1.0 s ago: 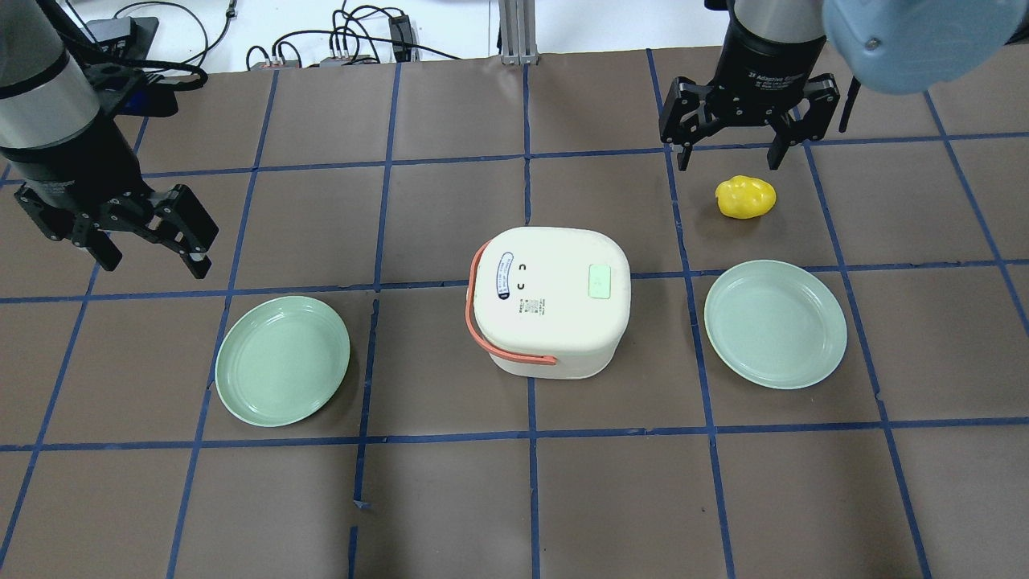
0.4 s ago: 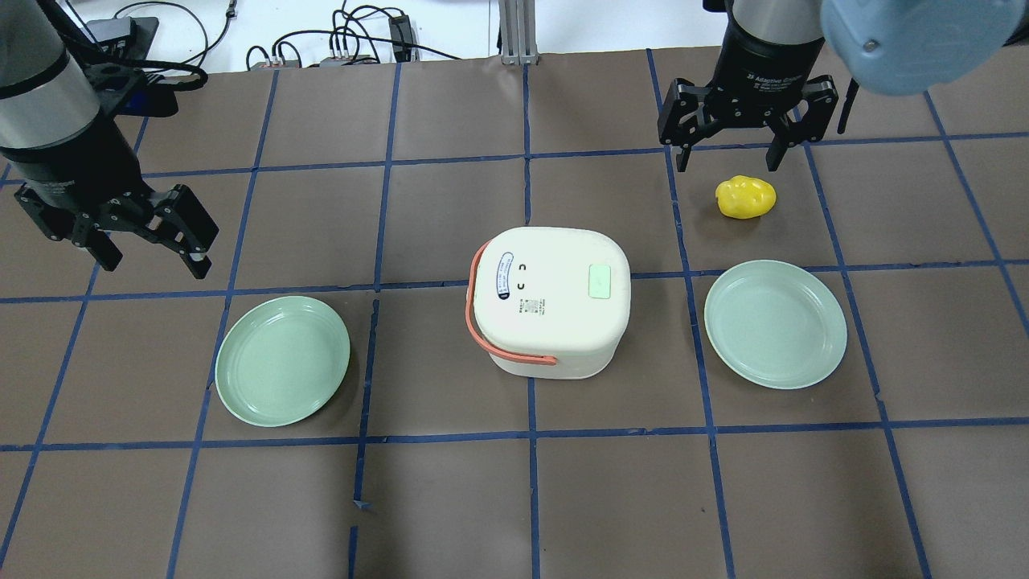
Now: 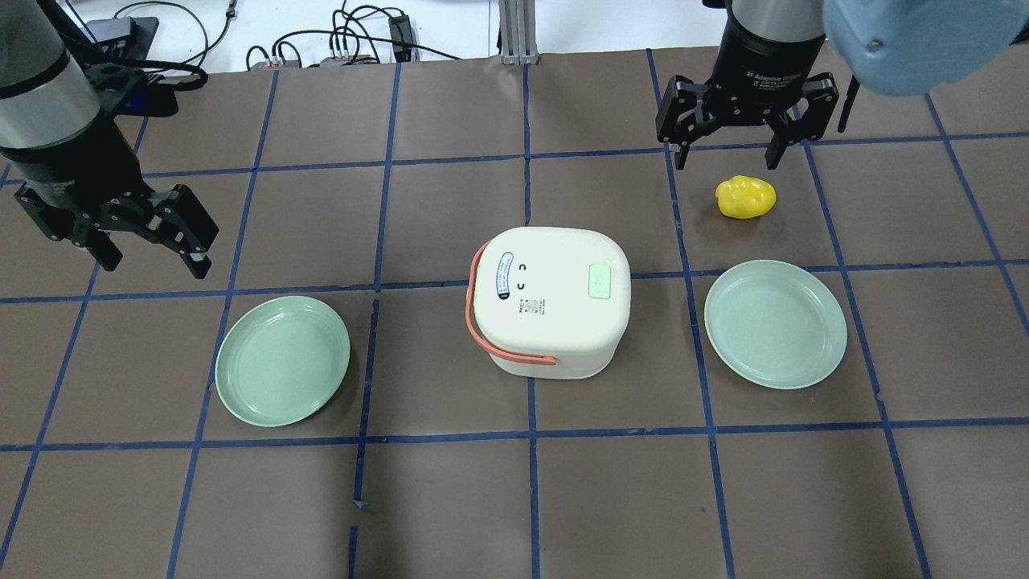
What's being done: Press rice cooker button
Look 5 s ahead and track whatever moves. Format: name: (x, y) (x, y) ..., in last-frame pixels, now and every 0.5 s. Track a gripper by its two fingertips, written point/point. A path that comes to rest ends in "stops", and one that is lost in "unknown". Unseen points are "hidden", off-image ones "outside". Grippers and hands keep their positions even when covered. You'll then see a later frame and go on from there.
white rice cooker lid: (551, 291) (551, 291) (551, 291) (551, 291) (551, 291) (551, 291) (551, 291) (552, 291) (553, 288) (548, 283) (502, 257)
robot's right gripper: (682, 161)/(766, 161) (624, 175)/(707, 182) (580, 218)/(631, 223) (599, 256)/(603, 256) (601, 270)/(604, 271) (599, 271)/(603, 272) (599, 272)/(603, 272) (599, 274)/(603, 274) (601, 278)/(604, 279) (600, 254)/(611, 256) (604, 155)/(674, 158)

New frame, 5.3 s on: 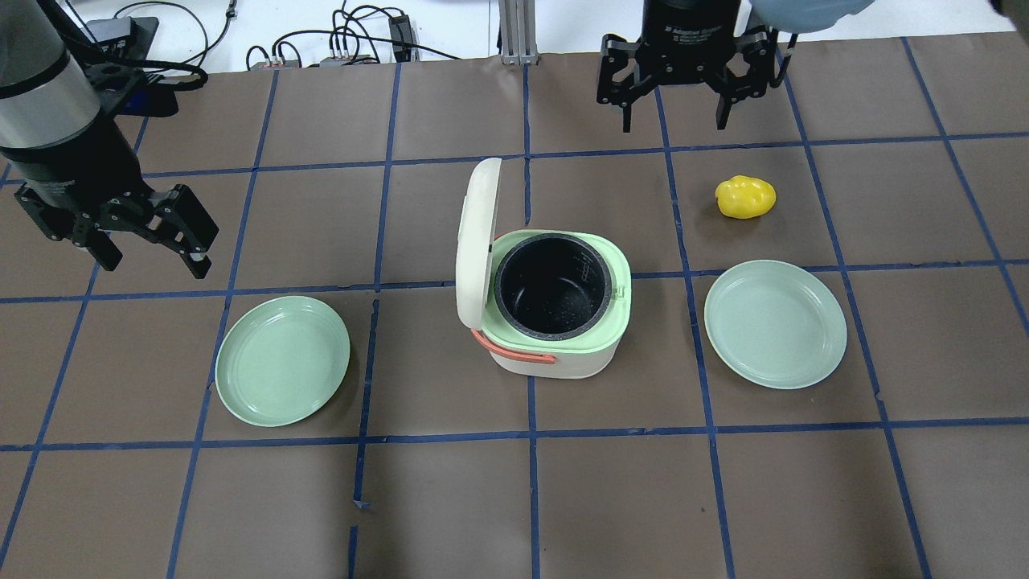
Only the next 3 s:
robot's right gripper: (634, 125)/(717, 122) (666, 117)/(750, 111) (675, 137)/(755, 127) (676, 143)/(756, 133) (668, 137)/(746, 129) stops

